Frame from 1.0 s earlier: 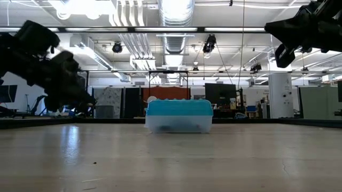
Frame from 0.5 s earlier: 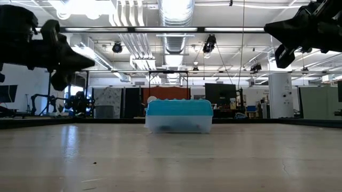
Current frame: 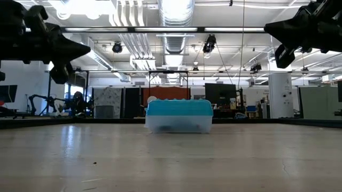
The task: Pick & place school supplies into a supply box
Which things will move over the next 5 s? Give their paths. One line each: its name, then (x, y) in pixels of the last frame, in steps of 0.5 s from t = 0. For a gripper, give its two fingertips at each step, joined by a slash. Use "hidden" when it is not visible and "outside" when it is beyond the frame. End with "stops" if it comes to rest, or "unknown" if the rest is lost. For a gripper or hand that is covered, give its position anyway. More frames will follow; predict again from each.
robot's left gripper: (89, 52)/(89, 52) (88, 53)/(88, 53) (83, 51)/(83, 51) (82, 49)/(82, 49) (84, 49)/(84, 49) (85, 51)/(85, 51) stops
robot's right gripper: (264, 28)/(264, 28) (264, 28)/(264, 28) (264, 28)/(264, 28) (264, 28)/(264, 28) (264, 28)/(264, 28) outside outside (305, 14)/(304, 14) (271, 45)/(271, 45) stops

